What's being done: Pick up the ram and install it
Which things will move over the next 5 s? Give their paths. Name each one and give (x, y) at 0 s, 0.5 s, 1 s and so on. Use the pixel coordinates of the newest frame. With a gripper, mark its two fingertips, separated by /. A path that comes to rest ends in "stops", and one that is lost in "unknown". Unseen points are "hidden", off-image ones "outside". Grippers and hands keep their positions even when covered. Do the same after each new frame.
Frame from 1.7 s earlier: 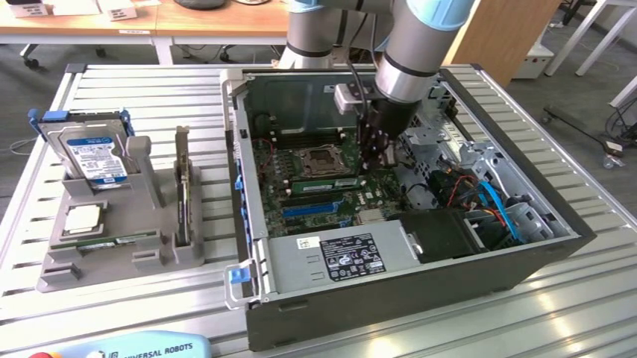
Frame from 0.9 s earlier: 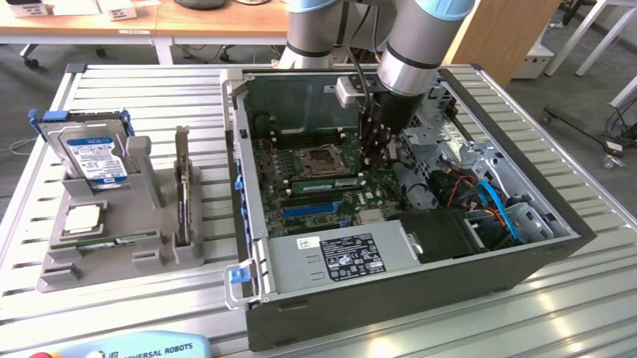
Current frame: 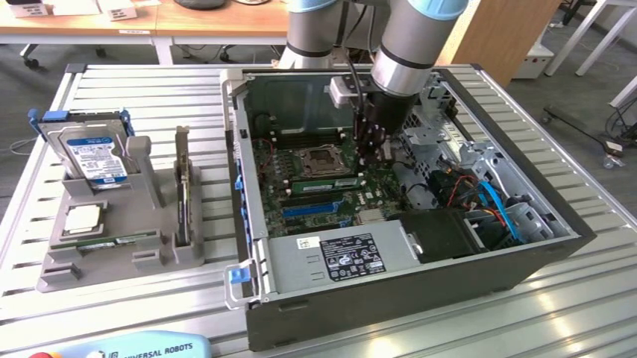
gripper: (358, 168)/(358, 168) (349, 169)/(349, 169) (338, 170)/(338, 170) (328, 171)/(329, 171) (321, 172)/(321, 172) (313, 174)/(313, 174) stops

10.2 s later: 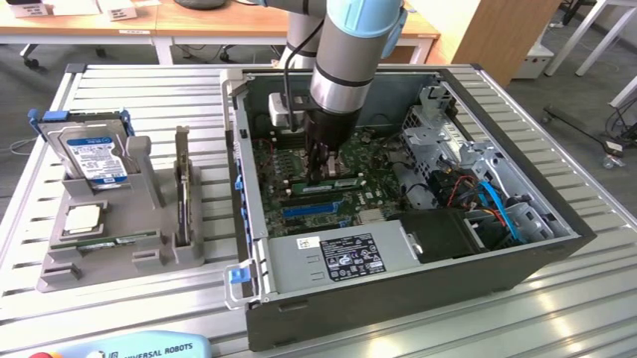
gripper: (312, 183)/(312, 183) (312, 183)/(312, 183) (312, 183)/(312, 183) (311, 183)/(311, 183) (311, 183)/(311, 183) (311, 183)/(311, 184) (311, 183)/(311, 184) (311, 183)/(312, 183) (312, 181)/(312, 181) (313, 176)/(313, 176) (314, 170)/(314, 170)

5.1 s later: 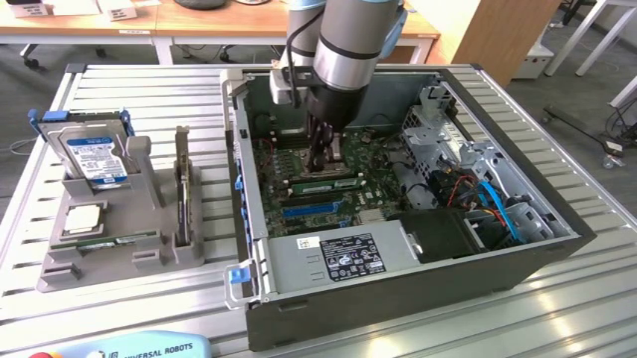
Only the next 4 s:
gripper: (314, 169)/(314, 169) (315, 165)/(315, 165) (315, 163)/(315, 163) (315, 163)/(315, 163) (318, 163)/(318, 163) (324, 162)/(325, 163) (330, 162)/(330, 162) (336, 161)/(336, 162) (340, 161)/(340, 161)

